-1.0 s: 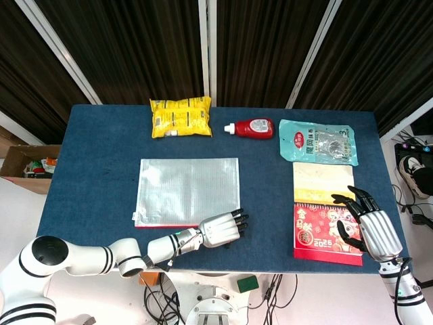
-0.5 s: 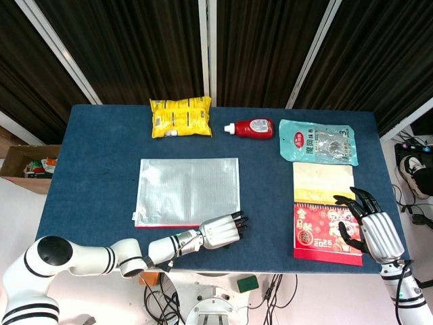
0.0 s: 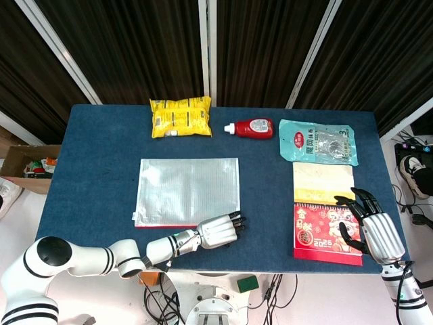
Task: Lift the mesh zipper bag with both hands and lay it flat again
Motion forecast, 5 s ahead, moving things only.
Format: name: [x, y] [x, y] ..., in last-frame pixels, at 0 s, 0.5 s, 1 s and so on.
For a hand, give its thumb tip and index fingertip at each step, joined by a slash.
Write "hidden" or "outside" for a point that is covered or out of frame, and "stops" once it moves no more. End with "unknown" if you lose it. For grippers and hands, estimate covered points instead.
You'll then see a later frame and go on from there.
mesh zipper bag with red zipper: [188, 192] [187, 192] [184, 192] [179, 191] [179, 191] [178, 190] [178, 190] [178, 189] [180, 186] [186, 182] [195, 177]
left robot hand: [234, 236]/[241, 233] [233, 236]/[240, 230] [225, 222]/[227, 212] [214, 213]/[213, 205] [206, 209]/[208, 200] [203, 208]/[205, 198] [193, 205]/[194, 197] [182, 205]/[183, 198] [180, 208]/[182, 202] [173, 209]/[175, 204] [149, 208]/[150, 202]
right robot hand: [342, 223]/[336, 204] [339, 223]/[333, 204] [311, 226]/[300, 213] [257, 213]/[247, 197] [214, 207]/[206, 190] [205, 208]/[202, 192] [197, 201]/[196, 190] [194, 195]/[192, 188] [195, 189]/[193, 183] [200, 184]/[198, 178] [215, 180]/[213, 174]

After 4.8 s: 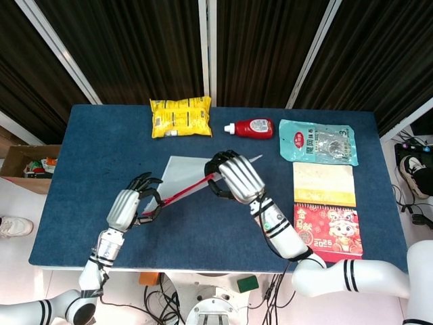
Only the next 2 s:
mesh zipper bag with red zipper: [194, 179] [198, 175] [200, 177] [209, 199] [211, 204]
left robot hand: [159, 210]/[160, 204] [133, 206]/[135, 200] [128, 207]/[129, 200] [129, 204]/[127, 179] [118, 202]/[116, 179]
right robot hand: [209, 181]/[207, 175] [225, 178]/[223, 173] [230, 180]/[228, 175] [231, 221]/[217, 198] [275, 244]/[250, 207]

